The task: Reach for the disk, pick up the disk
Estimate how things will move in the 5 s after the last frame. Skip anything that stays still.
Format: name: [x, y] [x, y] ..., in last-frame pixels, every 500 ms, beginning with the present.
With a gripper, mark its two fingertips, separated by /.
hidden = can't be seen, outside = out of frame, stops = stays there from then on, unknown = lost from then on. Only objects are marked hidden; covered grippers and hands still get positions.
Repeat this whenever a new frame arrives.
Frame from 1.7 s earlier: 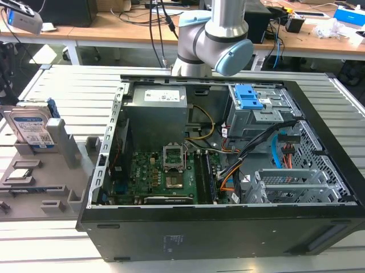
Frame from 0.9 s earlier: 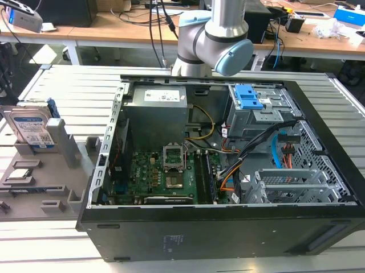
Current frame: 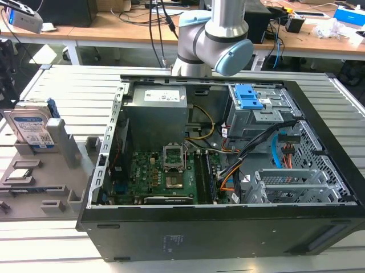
black two-finger gripper: [10, 109]/[17, 97] [7, 111]/[18, 94] [7, 110]/[19, 92] [8, 108]/[20, 90] [6, 107]/[18, 89] [4, 106]/[16, 89] [3, 106]/[16, 89] [4, 107]/[16, 89] [5, 109]/[17, 90] stops

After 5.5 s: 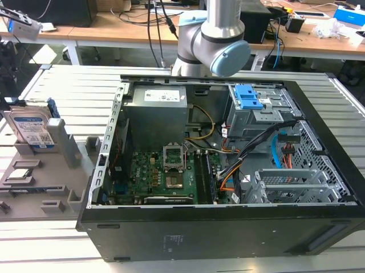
black two-finger gripper: [6, 111]/[19, 93] [8, 114]/[20, 96] [10, 117]/[22, 99] [12, 120]/[23, 102] [14, 123]/[25, 105] [15, 124]/[25, 107] [17, 122]/[22, 113] [17, 122]/[22, 114] [17, 122]/[22, 114] [17, 122]/[22, 114] [15, 119]/[20, 111]

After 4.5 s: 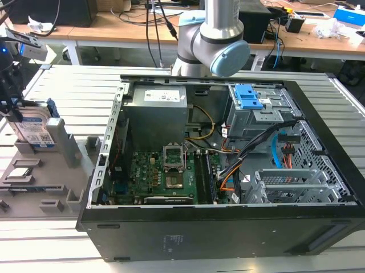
hard disk in blue caddy: [35, 127] [34, 124] [33, 122] [31, 119] [30, 116] [29, 114] [28, 111] [27, 108] [25, 105] [24, 102] [22, 99]
black two-finger gripper: [17, 122]/[22, 114] [15, 119]/[20, 111] [14, 117]/[18, 109] [12, 114]/[17, 106] [10, 111]/[14, 103] [8, 108]/[13, 100] [7, 105]/[11, 97] [5, 102]/[9, 94] [4, 98]/[8, 90] [2, 95]/[6, 87] [1, 92]/[4, 84]

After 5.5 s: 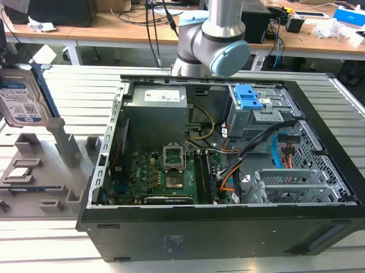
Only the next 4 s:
hard disk in blue caddy: [21, 96] [20, 93] [19, 90] [17, 87] [16, 84] [15, 81] [14, 79] [13, 76] [12, 74]

